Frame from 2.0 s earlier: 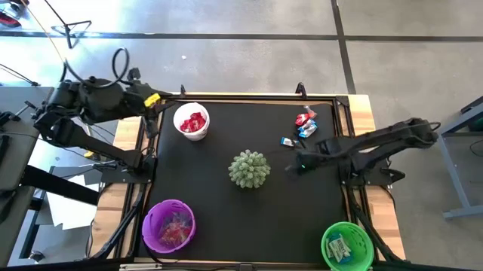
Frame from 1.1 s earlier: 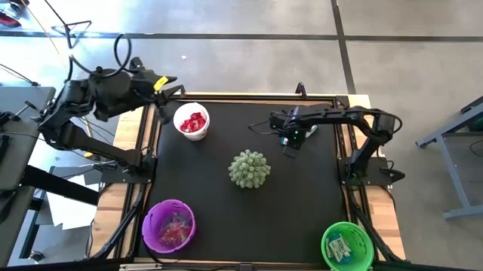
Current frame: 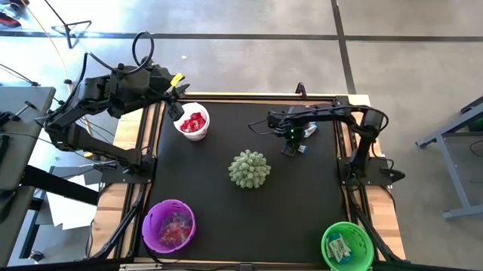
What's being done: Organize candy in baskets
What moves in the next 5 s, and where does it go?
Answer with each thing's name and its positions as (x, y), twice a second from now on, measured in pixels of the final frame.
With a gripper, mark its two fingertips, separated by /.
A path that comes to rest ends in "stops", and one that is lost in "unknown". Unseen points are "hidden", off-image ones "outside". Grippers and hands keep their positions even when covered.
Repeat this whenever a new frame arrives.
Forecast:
blue and white wrapped candy bar: (297, 147) (299, 151) (299, 151) (299, 152) (300, 157) (308, 175) (315, 190) hidden (343, 250) (339, 244) (337, 241)
left gripper: (186, 77)/(190, 84) (183, 81)/(188, 87) (183, 84)/(187, 90) (183, 84)/(188, 91) (183, 85)/(188, 91) (183, 86)/(186, 93) stops
right gripper: (296, 140)/(291, 150) (297, 143)/(292, 151) (298, 145)/(293, 153) (302, 148)/(297, 155) (302, 153)/(299, 159) (309, 172)/(306, 177) (317, 194)/(313, 199) (329, 229)/(325, 233) (339, 241)/(334, 245) (319, 207)/(315, 215) (297, 155)/(297, 167)

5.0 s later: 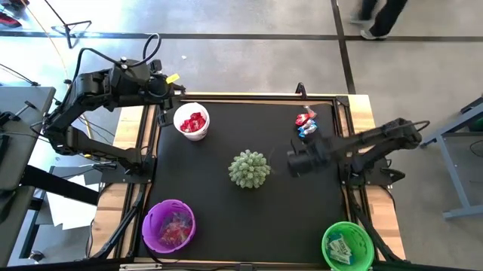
blue and white wrapped candy: (308, 131) hidden (308, 131) (308, 131) (308, 131) (307, 132) (298, 143) (292, 168) (314, 224) (347, 247) (344, 250)
left gripper: (185, 87)/(185, 96) (183, 87)/(183, 96) (183, 87)/(183, 95) (181, 82)/(182, 91) (179, 80)/(181, 89) (175, 80)/(177, 88) stops
right gripper: (297, 155)/(297, 167) (299, 129)/(300, 141) (303, 124)/(307, 135) (305, 124)/(311, 133) (306, 126)/(311, 134) (306, 128)/(310, 133) (297, 139)/(300, 144) (291, 163)/(294, 167) (313, 220)/(317, 222) (342, 241)/(348, 242) (334, 236)/(342, 238)

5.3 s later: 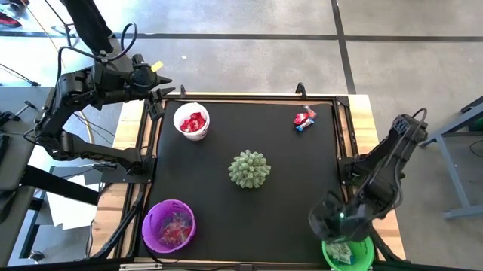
slim blue wrapped candy: (305, 125) (305, 125) hidden hidden (305, 125) (304, 125) hidden hidden hidden (278, 155) hidden
right gripper: (329, 233)/(339, 235) (305, 164)/(309, 173) (296, 133)/(300, 143) (298, 123)/(303, 133) (301, 118)/(307, 128) (301, 120)/(306, 129) (301, 121)/(305, 127) (300, 122)/(303, 126) (282, 119)/(285, 123) (278, 144)/(281, 149) (305, 203)/(308, 206)

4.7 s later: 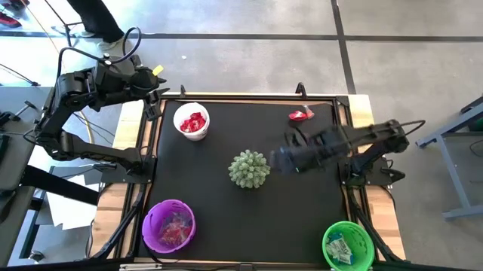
slim blue wrapped candy: (278, 155) hidden hidden hidden (346, 261) stops
left gripper: (167, 81)/(170, 89) (167, 79)/(171, 87) (173, 84)/(177, 92) (180, 91)/(183, 99) (185, 95)/(187, 103) (177, 90)/(179, 98) (169, 85)/(171, 93) stops
right gripper: (277, 154)/(280, 159) (323, 235)/(327, 238) (328, 245)/(334, 248) (324, 237)/(331, 241) (318, 220)/(326, 226) (308, 171)/(316, 178) (299, 121)/(305, 130) (298, 107)/(304, 117) (300, 110)/(305, 121) (298, 111)/(302, 121) (295, 112)/(299, 120)

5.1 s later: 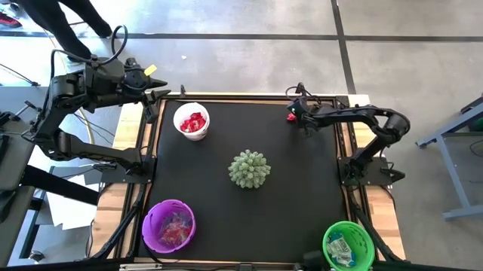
red wrapped candy: (295, 116) (292, 116) (291, 116) (269, 101) (248, 86) (237, 80) (233, 80) (229, 80) (230, 80) (229, 81) (227, 84)
left gripper: (168, 83)/(171, 91) (168, 83)/(171, 91) (168, 83)/(171, 91) (180, 80)/(183, 87) (193, 77)/(196, 84) (203, 77)/(207, 83) (213, 80)/(216, 85) (222, 82)/(226, 88) (219, 79)/(222, 84) (220, 79)/(224, 85) (224, 81)/(227, 86)
right gripper: (295, 112)/(298, 120) (292, 114)/(294, 118) (291, 114)/(293, 118) (270, 100)/(271, 103) (250, 85)/(249, 89) (240, 80)/(239, 83) (236, 79)/(235, 82) (232, 79)/(232, 82) (233, 78)/(232, 81) (232, 80)/(231, 83) (230, 83)/(230, 86)

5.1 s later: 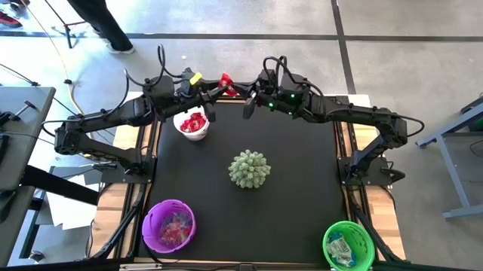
red wrapped candy: (227, 84) (227, 86) (207, 88) (188, 91) (176, 100) (188, 111) (193, 120) stops
left gripper: (225, 82)/(227, 87) (226, 84)/(227, 87) (206, 87)/(208, 90) (187, 91)/(189, 93) (176, 100)/(178, 103) (188, 105)/(190, 110) (200, 96)/(203, 103) (204, 85)/(208, 92) (199, 82)/(203, 89) (192, 75)/(197, 82) (185, 67)/(191, 73)
right gripper: (230, 84)/(229, 87) (230, 84)/(229, 89) (244, 85)/(240, 90) (258, 86)/(251, 92) (267, 90)/(259, 96) (272, 99)/(265, 105) (285, 103)/(278, 110) (299, 106)/(291, 112) (304, 109)/(297, 115) (306, 104)/(299, 110) (308, 98)/(300, 103)

